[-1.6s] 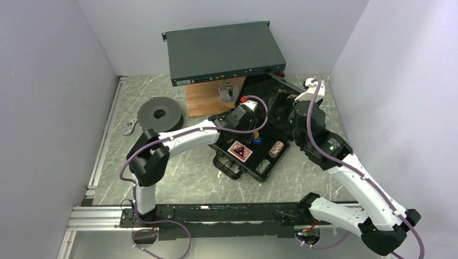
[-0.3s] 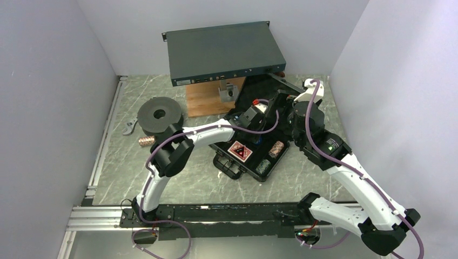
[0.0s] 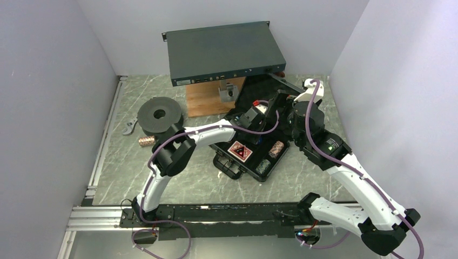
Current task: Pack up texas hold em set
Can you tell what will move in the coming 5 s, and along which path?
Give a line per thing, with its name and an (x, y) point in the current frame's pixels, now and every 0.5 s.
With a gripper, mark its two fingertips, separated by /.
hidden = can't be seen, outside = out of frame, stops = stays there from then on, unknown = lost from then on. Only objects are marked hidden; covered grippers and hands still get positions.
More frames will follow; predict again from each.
robot's left gripper: (246, 135)/(256, 139) (247, 133)/(259, 138) (243, 133)/(258, 140) (237, 131)/(253, 139) (208, 139)/(226, 146) (179, 154)/(198, 157) (160, 152)/(179, 149) (143, 152)/(163, 145) (135, 148)/(156, 142) (133, 143)/(153, 137) (136, 143)/(155, 138)
robot's right gripper: (271, 100)/(295, 105) (271, 100)/(295, 105) (270, 100)/(294, 105) (266, 101)/(290, 105) (257, 104)/(280, 106) (248, 104)/(270, 106) (247, 104)/(270, 105) (249, 105)/(271, 106) (250, 106)/(272, 107) (248, 106)/(270, 107) (246, 107)/(268, 107)

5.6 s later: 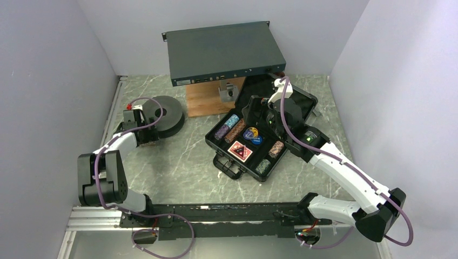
orange and white poker chip stack: (148, 142) (148, 142) (148, 142) hidden hidden hidden (164, 132) (168, 133) (174, 136) (178, 140) (181, 143)
robot's left gripper: (136, 141)/(155, 137) (139, 140)/(154, 137) (139, 141)/(155, 138) (140, 143)/(154, 140) (143, 143)/(157, 140) (148, 138)/(162, 135) (147, 127)/(162, 128) (161, 134)/(174, 139) (169, 134)/(181, 143) (173, 136)/(184, 148) (178, 139)/(187, 153)
robot's right gripper: (244, 109)/(266, 109) (243, 110)/(265, 109) (243, 110)/(265, 109) (243, 110)/(264, 109) (243, 110)/(264, 109) (242, 110)/(264, 109) (239, 112)/(261, 111) (228, 116)/(248, 112) (209, 130)/(221, 121) (199, 141)/(206, 130) (190, 139)/(199, 132)

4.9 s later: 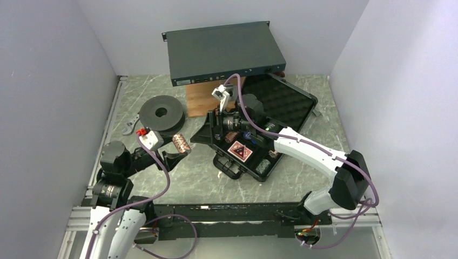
orange and white poker chip stack: (181, 143) (183, 145) (183, 146) (183, 146) (183, 145) (184, 146) (185, 146) (203, 138) (232, 140) (258, 144) (265, 147)
robot's right gripper: (190, 139)/(200, 132) (180, 147)/(188, 140) (179, 147)/(186, 142) (177, 149)/(183, 145) (179, 148)/(182, 147) (178, 148)/(182, 146) (180, 151)/(184, 148) (198, 136)/(204, 133) (230, 136)/(239, 135) (256, 136)/(265, 138) (266, 142)/(274, 145)

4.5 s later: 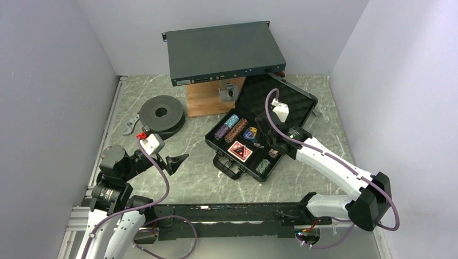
orange and white poker chip stack: (260, 144) (266, 148) (267, 149) (267, 147) (267, 145) stops
robot's left gripper: (173, 134)/(188, 153) (174, 134)/(188, 153) (174, 133)/(188, 153) (173, 133)/(188, 152) (173, 133)/(188, 152) (173, 133)/(188, 152) (173, 133)/(188, 152) (174, 133)/(188, 152) (163, 130)/(183, 136) (173, 147)/(189, 144) (163, 130)/(181, 132)
robot's right gripper: (257, 136)/(266, 138) (266, 143)/(274, 146) (266, 146)/(274, 150) (263, 143)/(270, 148) (265, 141)/(272, 145) (265, 139)/(274, 144) (260, 132)/(277, 142) (261, 127)/(280, 134) (275, 119)/(294, 127) (287, 106)/(307, 117) (309, 74)/(327, 89)

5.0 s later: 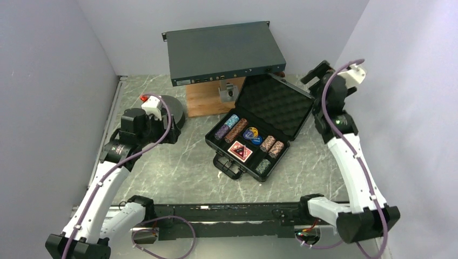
black poker case with hinged lid: (260, 127) (260, 127) (260, 127) (260, 127) (259, 127) (258, 129) (254, 134) (250, 139) stops
robot's left gripper: (162, 129)/(180, 131) (161, 138)/(178, 142) (161, 138)/(178, 142) (161, 137)/(178, 142) (161, 137)/(178, 142) (161, 137)/(178, 142) (160, 137)/(177, 141) (160, 137)/(177, 141) (161, 137)/(178, 142) (168, 140)/(184, 144) (185, 157)/(198, 160)
robot's right gripper: (312, 71)/(330, 87) (317, 66)/(330, 78) (300, 82)/(311, 90) (289, 83)/(300, 90) (287, 82)/(297, 89) (275, 89)/(285, 95) (261, 102)/(272, 106) (256, 106)/(268, 110) (254, 113)/(266, 115) (246, 134)/(256, 134) (240, 137)/(248, 137)

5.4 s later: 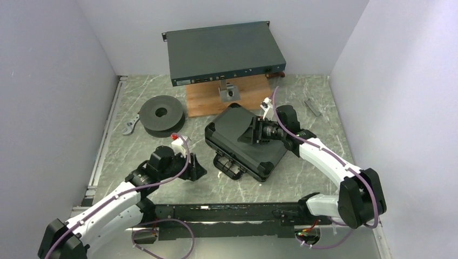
robot's left gripper: (195, 167)/(206, 171) (201, 167)/(211, 171) (205, 169)/(213, 173) (207, 168)/(215, 172) (212, 166)/(217, 169) (216, 173)/(218, 174) (219, 177)/(220, 178) (221, 174)/(223, 175) (222, 172)/(223, 173) (222, 172)/(224, 173) (227, 165)/(229, 165)
robot's right gripper: (238, 139)/(246, 139) (235, 142)/(243, 142) (235, 146)/(242, 145) (236, 144)/(244, 144) (241, 145)/(250, 145) stops

